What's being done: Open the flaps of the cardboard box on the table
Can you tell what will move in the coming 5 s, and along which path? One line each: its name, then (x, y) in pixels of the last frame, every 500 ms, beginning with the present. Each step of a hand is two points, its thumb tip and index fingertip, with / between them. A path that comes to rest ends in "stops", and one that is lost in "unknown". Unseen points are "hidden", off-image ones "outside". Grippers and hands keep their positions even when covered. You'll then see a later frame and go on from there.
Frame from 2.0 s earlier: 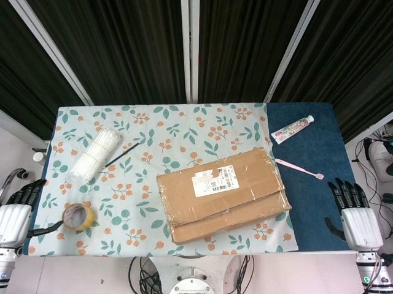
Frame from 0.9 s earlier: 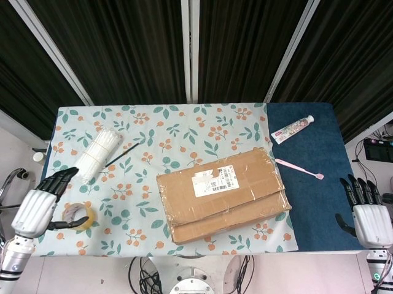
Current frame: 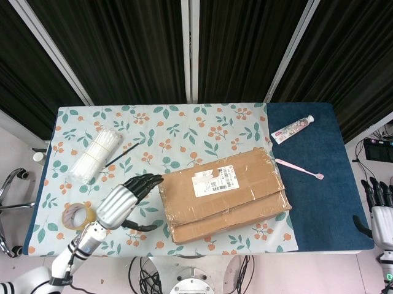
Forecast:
brown cardboard box: (223, 195) (223, 195) (223, 195) (223, 195) (223, 194) (223, 192) (218, 175) (223, 194) stops
left robot hand: (157, 226)/(163, 179) (169, 231)/(178, 184) (178, 231)/(188, 184) (180, 226)/(190, 180) (173, 214)/(183, 167) (166, 185)/(166, 135) (149, 148)/(138, 106) (104, 180)/(94, 136) (75, 218)/(60, 176) (69, 229)/(52, 188) (66, 229)/(49, 189)
right robot hand: (354, 216)/(362, 180) (357, 216)/(365, 181) (358, 217)/(366, 182) (358, 217)/(366, 183) (358, 216)/(365, 182) (356, 215)/(364, 181) (352, 211)/(359, 178) (327, 193)/(320, 163) (262, 179)/(243, 157) (215, 181)/(195, 165) (209, 183)/(190, 170)

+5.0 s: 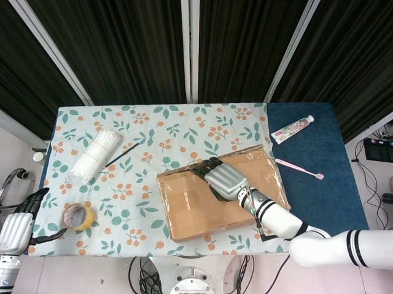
brown cardboard box: (223, 194) (225, 197) (227, 199) (228, 199) (230, 210) (227, 206) (226, 205) (226, 205) (226, 205) (230, 204) (233, 203)
left robot hand: (66, 229)/(49, 189) (68, 228)/(50, 188) (71, 227)/(55, 187) (76, 227)/(61, 187) (78, 228)/(64, 187) (80, 229)/(66, 187) (79, 228)/(65, 187) stops
right robot hand: (209, 183)/(190, 170) (209, 183)/(189, 167) (219, 189)/(196, 171) (237, 211)/(209, 193) (267, 235)/(237, 210) (271, 225)/(241, 200) (239, 212)/(217, 200) (225, 212)/(203, 197) (226, 207)/(212, 196) (236, 202)/(227, 192) (246, 196)/(234, 180)

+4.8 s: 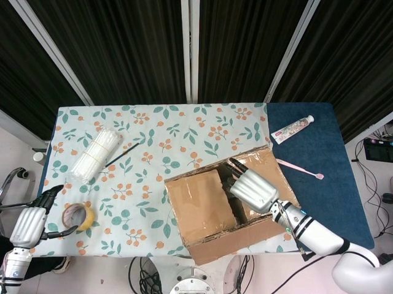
brown cardboard box: (232, 203) (235, 202) (237, 201) (246, 194) (240, 199) (236, 202) (236, 202) (234, 202) (227, 204) (224, 205) (223, 205)
left robot hand: (77, 226)/(63, 186) (79, 225)/(65, 185) (85, 226)/(73, 184) (91, 224)/(80, 183) (88, 223)/(76, 182) (84, 223)/(71, 181) (82, 222)/(68, 181) (80, 222)/(67, 181) (79, 221)/(65, 180) (77, 222)/(63, 181) (74, 223)/(60, 182)
right robot hand: (241, 200)/(228, 181) (255, 192)/(241, 179) (277, 173)/(276, 162) (327, 173)/(329, 155) (299, 180)/(282, 154) (252, 183)/(229, 161) (227, 189)/(205, 172) (220, 191)/(195, 175) (208, 194)/(177, 169) (169, 199)/(138, 174) (156, 204)/(124, 181)

